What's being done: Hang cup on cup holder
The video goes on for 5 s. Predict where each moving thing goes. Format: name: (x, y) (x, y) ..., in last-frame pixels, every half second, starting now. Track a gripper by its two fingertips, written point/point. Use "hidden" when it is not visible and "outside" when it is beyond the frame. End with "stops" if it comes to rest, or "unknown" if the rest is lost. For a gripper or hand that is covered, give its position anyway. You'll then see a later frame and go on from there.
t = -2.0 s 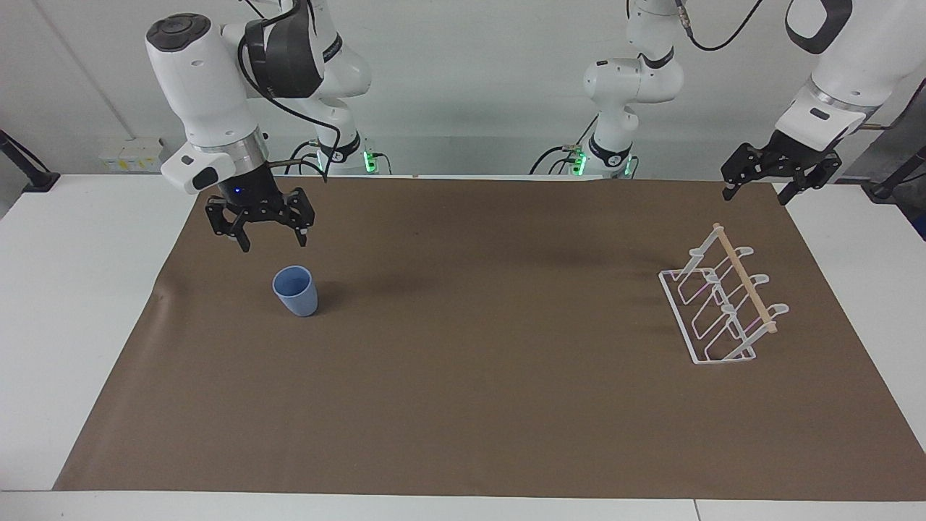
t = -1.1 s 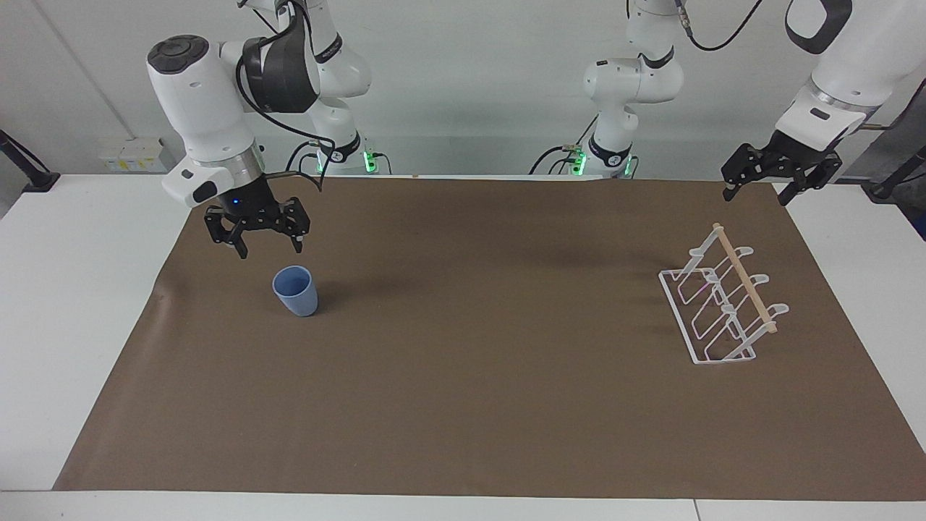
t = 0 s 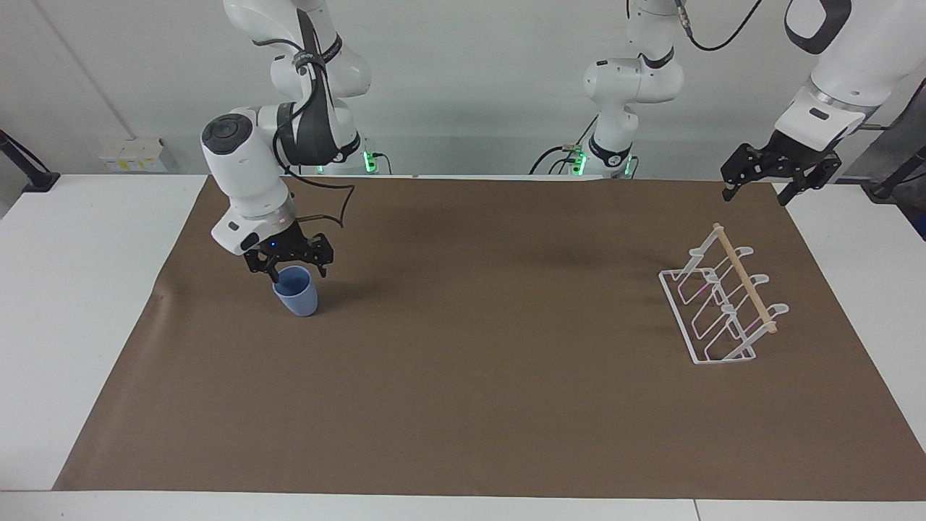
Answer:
blue cup: (295, 291) (295, 291) (296, 291) (299, 291) (297, 288) (255, 268) (271, 240) (319, 217) (387, 205) (464, 194) (518, 191)
robot's left gripper: (731, 195)/(783, 198) (731, 195)/(783, 198) (731, 195)/(783, 198) (731, 195)/(783, 198) (731, 195)/(783, 198) (731, 195)/(783, 198) (731, 195)/(783, 199) (728, 195)/(780, 199) (713, 192)/(766, 204) (696, 184)/(743, 212) (669, 178)/(699, 217)
robot's right gripper: (279, 280)/(323, 275) (303, 283)/(345, 278) (305, 286)/(345, 281) (318, 295)/(329, 294) (309, 289)/(311, 289) (281, 272)/(284, 272) (297, 243)/(299, 242) (340, 213)/(342, 212) (412, 200)/(414, 199) (495, 184)/(497, 183) (542, 186)/(544, 185)

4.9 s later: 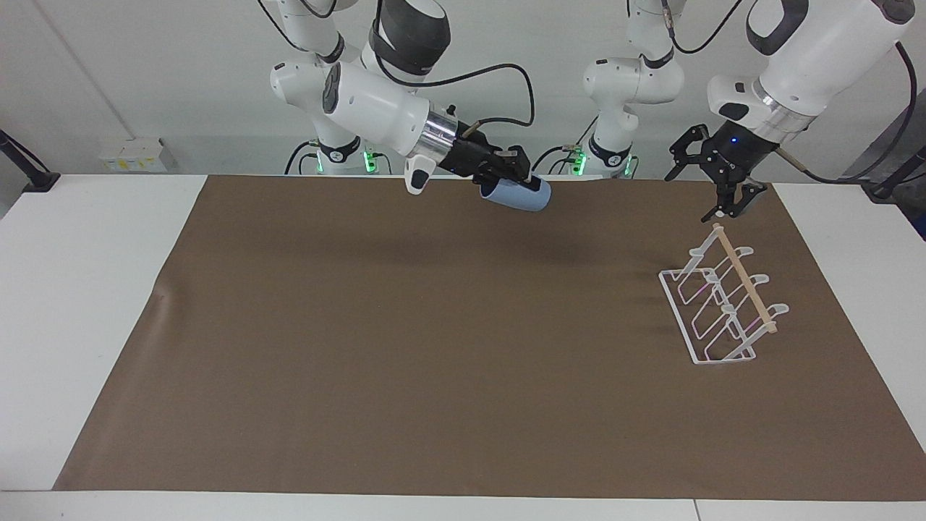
blue cup: (515, 191) (534, 190) (554, 191) (554, 191) (553, 192) (553, 192) (553, 192) (551, 192) (550, 192) (550, 192) (557, 197)
robot's left gripper: (672, 179)/(704, 217) (636, 172)/(655, 214) (595, 162)/(607, 204) (579, 167)/(591, 209) (573, 175)/(584, 219) (563, 174)/(572, 217) (557, 173)/(565, 216) (556, 178)/(563, 214) (556, 179)/(562, 214) (556, 180)/(563, 214) (561, 183)/(569, 217)
robot's right gripper: (538, 186)/(540, 186) (555, 186)/(556, 186) (574, 190)/(575, 190) (571, 193)/(573, 193) (573, 192)/(574, 192) (573, 192)/(574, 192) (573, 192)/(574, 192) (572, 192)/(574, 192) (568, 194)/(576, 193) (563, 196)/(575, 194) (560, 198)/(572, 196)

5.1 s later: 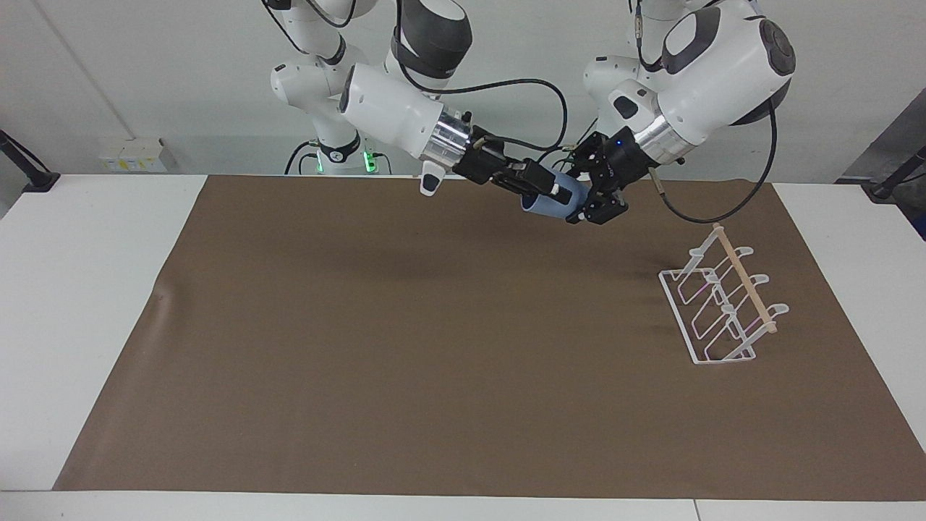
blue cup: (558, 198) (577, 205) (671, 233) (716, 259) (735, 280) (748, 287) (748, 292) (735, 304) (716, 329) stops
robot's left gripper: (565, 185)/(573, 220) (612, 204)/(624, 236) (681, 218)/(697, 247) (730, 243)/(748, 273) (748, 261)/(771, 290) (760, 266)/(781, 295) (755, 272)/(779, 299) (751, 273)/(774, 300) (747, 268)/(776, 302) (759, 258)/(795, 287) (738, 217)/(788, 236)
robot's right gripper: (557, 199)/(569, 198) (522, 196)/(532, 195) (486, 202)/(499, 200) (447, 222)/(467, 217) (380, 233)/(404, 229) (322, 241)/(348, 236) (307, 239)/(335, 236) (304, 239)/(337, 235) (302, 238)/(337, 234) (289, 237)/(334, 235) (285, 237)/(334, 237)

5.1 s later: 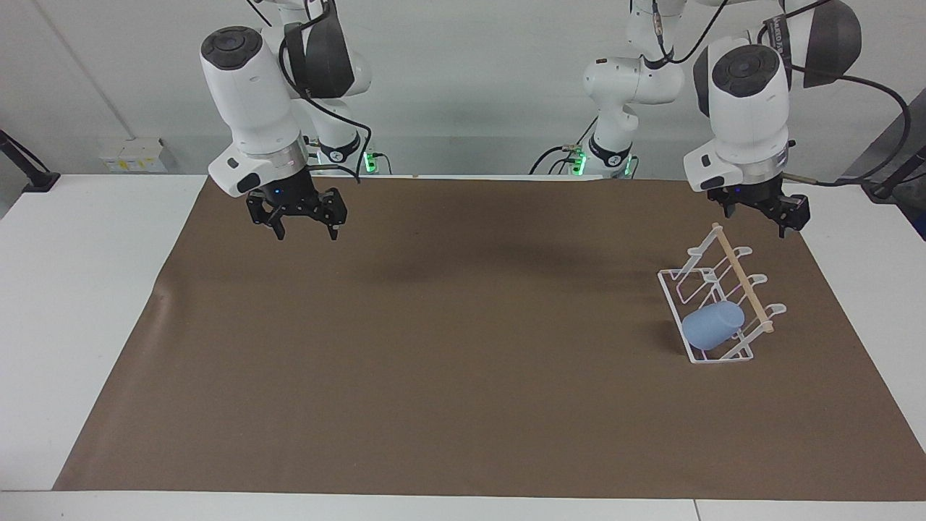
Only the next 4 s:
robot's left gripper: (734, 211)/(786, 228) (698, 208)/(750, 218) (720, 211)/(773, 218) (748, 212)/(800, 215) (738, 200)/(795, 206) (732, 195)/(786, 200) (726, 188)/(778, 191) (727, 197)/(778, 199) (731, 201)/(783, 203)

